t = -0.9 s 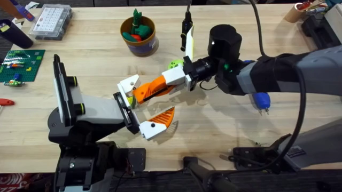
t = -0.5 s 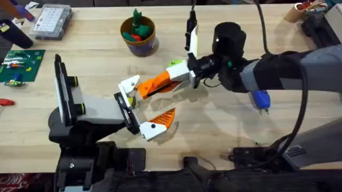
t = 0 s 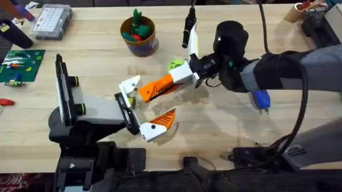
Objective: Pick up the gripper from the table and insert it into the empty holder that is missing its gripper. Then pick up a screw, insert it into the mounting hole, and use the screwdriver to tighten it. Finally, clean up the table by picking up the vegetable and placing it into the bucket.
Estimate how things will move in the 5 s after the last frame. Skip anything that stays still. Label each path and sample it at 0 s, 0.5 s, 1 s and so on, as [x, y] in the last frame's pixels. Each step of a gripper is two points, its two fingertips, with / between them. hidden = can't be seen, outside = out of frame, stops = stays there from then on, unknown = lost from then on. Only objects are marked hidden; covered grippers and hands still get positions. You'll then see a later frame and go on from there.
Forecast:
orange gripper finger: [154, 90] [156, 91] [154, 90] [153, 89] [152, 90] [151, 90] [150, 89] [148, 88] stops
robot's right gripper: [155, 88]/[155, 88] [156, 89]/[156, 89] [154, 86]/[154, 86] [155, 87]/[155, 87] [154, 86]/[154, 86] [151, 89]/[151, 89] [150, 87]/[150, 87] [147, 86]/[147, 86] [144, 85]/[144, 85] stops

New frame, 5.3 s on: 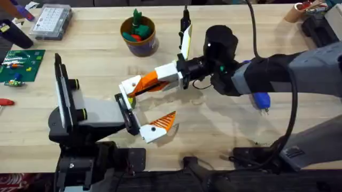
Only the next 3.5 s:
robot's right gripper: [142, 83]/[142, 83] [141, 82]/[141, 82] [140, 82]/[140, 82] [140, 82]/[140, 82] [138, 79]/[141, 84] [133, 73]/[143, 87] [139, 61]/[147, 76] [137, 53]/[151, 62]

